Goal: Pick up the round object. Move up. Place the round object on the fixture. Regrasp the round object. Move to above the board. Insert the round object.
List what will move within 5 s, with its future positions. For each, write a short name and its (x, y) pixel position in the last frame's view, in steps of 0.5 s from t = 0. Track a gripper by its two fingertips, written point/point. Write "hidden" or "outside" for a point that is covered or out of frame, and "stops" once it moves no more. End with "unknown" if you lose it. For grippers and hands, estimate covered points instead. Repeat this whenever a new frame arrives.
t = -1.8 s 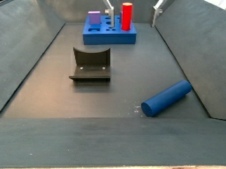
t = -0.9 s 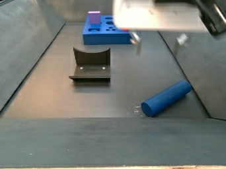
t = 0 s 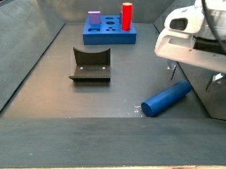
blue cylinder: (167, 98) (167, 98) (167, 98) (170, 99) (174, 100) (176, 95) (178, 89) (182, 78) (189, 62) (190, 40) (189, 15)
gripper: (172, 80)/(204, 89) (163, 85)/(192, 98) (167, 88)/(194, 102) (175, 92)/(188, 98) (177, 92)/(189, 98) (175, 89)/(187, 96) (179, 81)/(193, 88) (184, 71)/(198, 77) (190, 56)/(206, 62) (198, 39)/(217, 45) (177, 15)/(196, 18)

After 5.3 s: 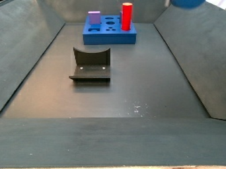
blue cylinder: (189, 0) hidden hidden (127, 9) (112, 19) (100, 23) (92, 30) (92, 44) (91, 51) stops
gripper: (167, 2)/(185, 4) outside outside (117, 6)/(130, 6) (103, 9)/(116, 9) (91, 9)/(104, 9) (87, 16)/(100, 16) (88, 37)/(99, 36) (88, 39)/(99, 39) (81, 36)/(106, 37) (77, 16)/(105, 17)

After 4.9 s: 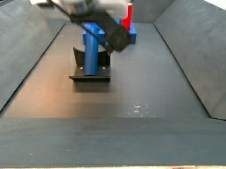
gripper: (78, 22)/(105, 22) (74, 0)/(103, 0) outside outside outside outside outside outside outside (77, 17)/(105, 15) (79, 36)/(105, 34)

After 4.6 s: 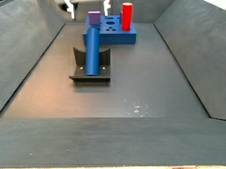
blue cylinder: (93, 52) (92, 51) (91, 50) (75, 32) (60, 12) hidden hidden hidden hidden hidden hidden
gripper: (77, 21)/(105, 19) (79, 39)/(105, 37) (84, 41)/(95, 40) (69, 21)/(82, 21) outside outside outside outside outside outside outside

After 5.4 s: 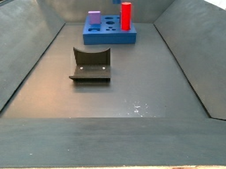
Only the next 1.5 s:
blue cylinder: (117, 0) (111, 1) (109, 4) (109, 7)

